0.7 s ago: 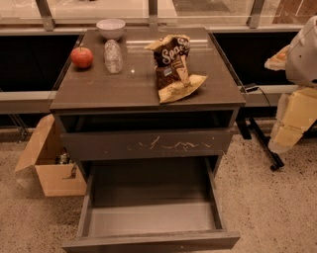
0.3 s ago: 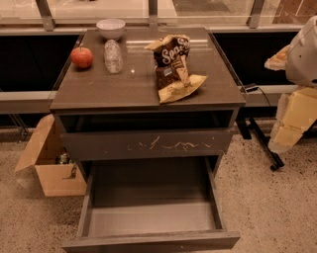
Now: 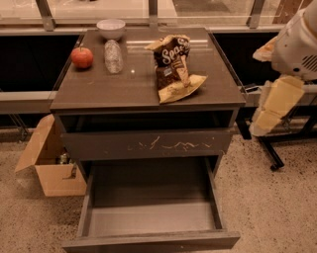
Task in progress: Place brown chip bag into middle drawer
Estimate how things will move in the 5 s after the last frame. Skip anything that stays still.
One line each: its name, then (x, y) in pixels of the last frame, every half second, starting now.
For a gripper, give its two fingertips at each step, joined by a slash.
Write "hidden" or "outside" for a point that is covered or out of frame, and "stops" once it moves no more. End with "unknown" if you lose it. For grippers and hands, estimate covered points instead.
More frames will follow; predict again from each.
brown chip bag: (174, 68) (174, 68) (174, 68) (174, 68) (174, 68) (173, 68) (168, 66) (164, 64) (158, 67) (152, 77) (147, 83)
robot gripper with yellow fingers: (256, 132)/(254, 56) (240, 124)/(243, 53) (222, 107)/(234, 46) (204, 89)/(224, 40) (188, 80)/(210, 41) (176, 73)/(197, 45) (172, 71)/(185, 55) (169, 68)/(176, 62) (169, 73)/(174, 66) (169, 83)/(173, 75) (168, 88)/(171, 79)

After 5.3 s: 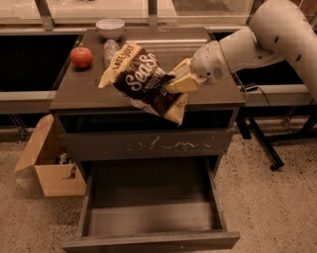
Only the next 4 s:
brown chip bag: (144, 83) (153, 111) (158, 135) (162, 155) (167, 168) (172, 187) (177, 198) (179, 200) (181, 200)
robot gripper with yellow fingers: (166, 88)/(169, 78) (176, 115)/(176, 104) (182, 140)/(181, 129) (184, 160)/(184, 150) (186, 172)/(186, 164) (188, 192)/(188, 184) (190, 202)/(191, 195) (191, 203)/(193, 194) (195, 204)/(197, 186)

